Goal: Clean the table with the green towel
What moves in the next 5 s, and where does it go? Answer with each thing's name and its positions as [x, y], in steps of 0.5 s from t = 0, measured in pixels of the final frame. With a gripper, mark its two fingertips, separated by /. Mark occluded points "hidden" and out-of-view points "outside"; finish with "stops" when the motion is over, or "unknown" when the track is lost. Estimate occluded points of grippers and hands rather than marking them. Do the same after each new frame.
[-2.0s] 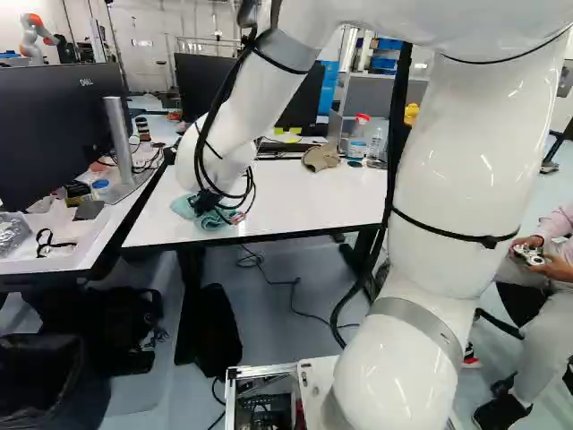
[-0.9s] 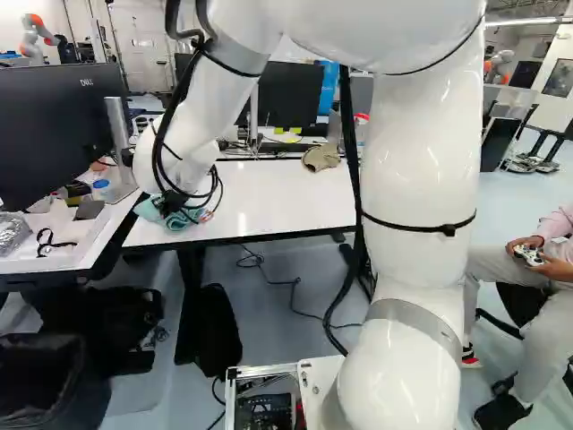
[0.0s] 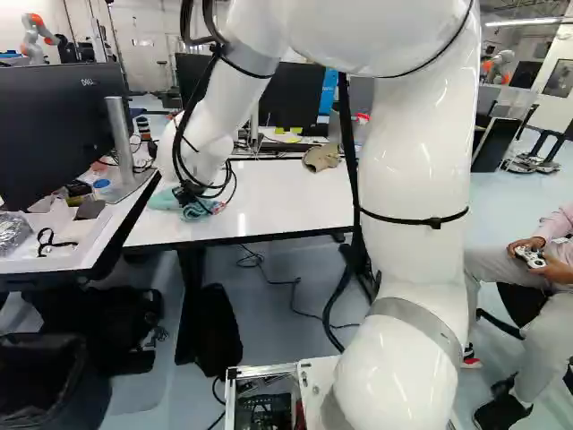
green towel: [183, 203] [199, 203] [211, 206] [218, 206] [223, 202] [237, 201] [239, 198] [226, 187] [209, 181] [192, 184] [174, 190]
robot's right gripper: [183, 207]/[187, 206] [199, 207]/[202, 206] [213, 211]/[217, 210] [216, 206]/[220, 204] [223, 197]/[226, 195] [238, 196]/[242, 195] [239, 194]/[242, 193] [224, 181]/[228, 180] [207, 175]/[211, 174] [190, 178]/[194, 177] [171, 185]/[176, 183]

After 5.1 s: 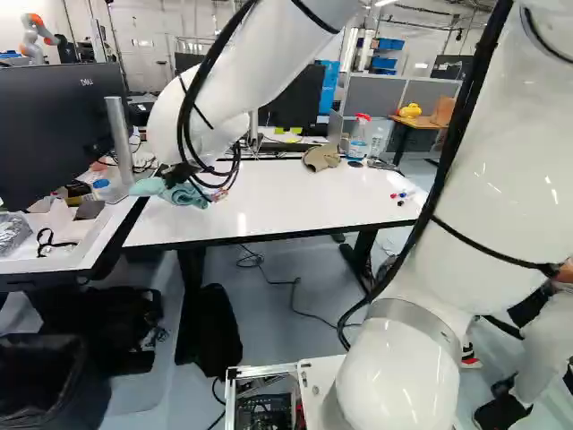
green towel: [170, 192] [159, 193] [158, 194] [163, 204] [164, 211] [166, 215] [167, 217] [168, 219] [169, 222] stops
robot's right gripper: [168, 186]/[172, 184] [157, 188]/[161, 187] [157, 189]/[161, 187] [160, 199]/[164, 197] [162, 208]/[166, 206] [162, 208]/[166, 206] [164, 211]/[168, 209] [168, 217]/[172, 215] [172, 223]/[176, 221] [173, 224]/[177, 222] [174, 227]/[178, 225]

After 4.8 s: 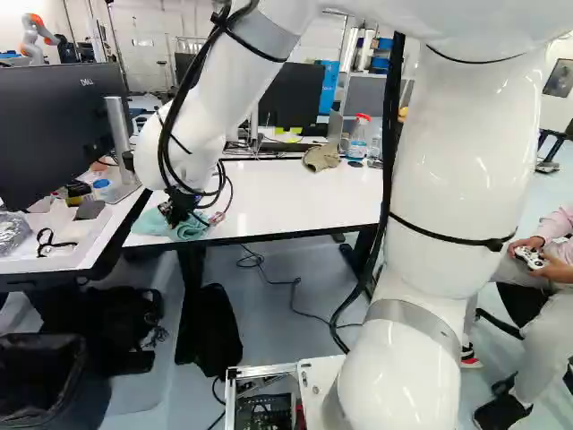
green towel: [171, 225] [171, 224] [170, 224] [168, 218] [166, 211] [174, 203] [184, 202] [194, 201] [183, 203] [172, 206] [161, 208]
robot's right gripper: [174, 227]/[178, 225] [174, 228]/[178, 225] [174, 229]/[178, 227] [172, 221]/[176, 219] [167, 213]/[171, 211] [177, 204]/[181, 202] [191, 200]/[195, 198] [195, 204]/[199, 203] [179, 207]/[182, 206] [161, 211]/[165, 209] [143, 213]/[147, 211]

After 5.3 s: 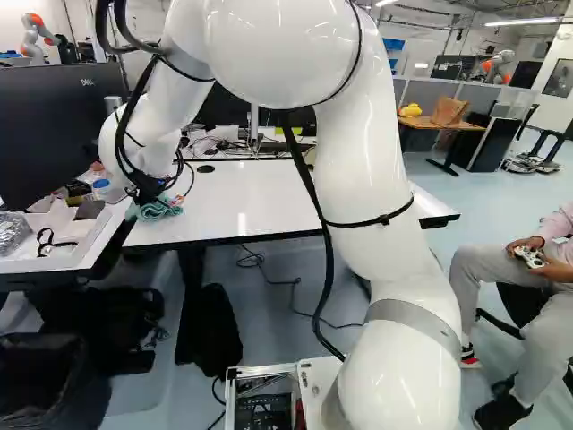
green towel: [154, 210] [162, 202] [176, 196] [190, 196] [204, 196] [202, 204] [197, 211] [202, 209] [212, 202] [223, 195] [233, 191]
robot's right gripper: [143, 209]/[147, 207] [159, 203]/[163, 201] [177, 198]/[180, 197] [192, 197]/[196, 196] [204, 199]/[207, 198] [200, 207]/[203, 206] [193, 216]/[196, 215] [191, 212]/[195, 210] [199, 200]/[203, 199] [216, 190]/[220, 188] [233, 186]/[236, 185]

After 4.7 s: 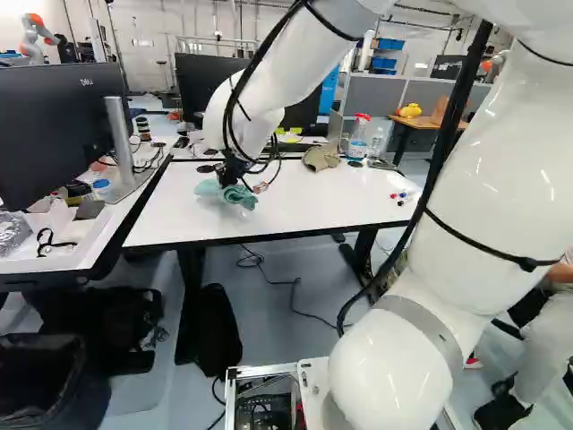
green towel: [227, 193] [237, 190] [239, 190] [243, 186] [256, 184] [272, 184] [286, 185] [297, 190] [295, 208] stops
robot's right gripper: [223, 188]/[226, 187] [235, 185]/[239, 184] [235, 185]/[239, 184] [238, 180]/[241, 180] [252, 178]/[256, 178] [268, 178]/[271, 178] [282, 179]/[286, 178] [295, 179]/[298, 178] [284, 178]/[309, 177] [279, 177]/[316, 175] [281, 177]/[318, 176]

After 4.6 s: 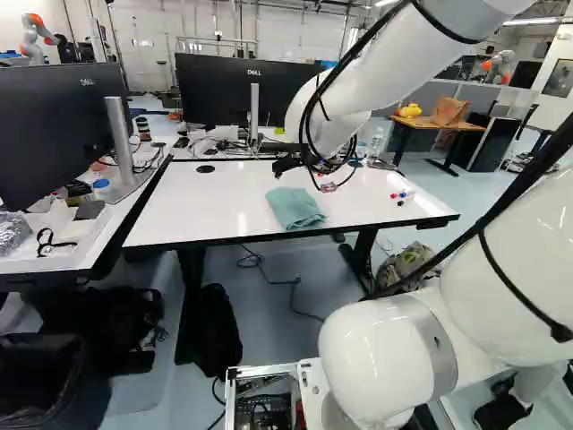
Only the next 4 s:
robot's right gripper: [279, 177]/[316, 175] [281, 177]/[318, 176] [281, 178]/[319, 177] [283, 181]/[320, 180] [285, 185]/[322, 184] [288, 190]/[325, 189] [291, 193]/[329, 193] [293, 196]/[331, 195] [294, 197]/[333, 196]

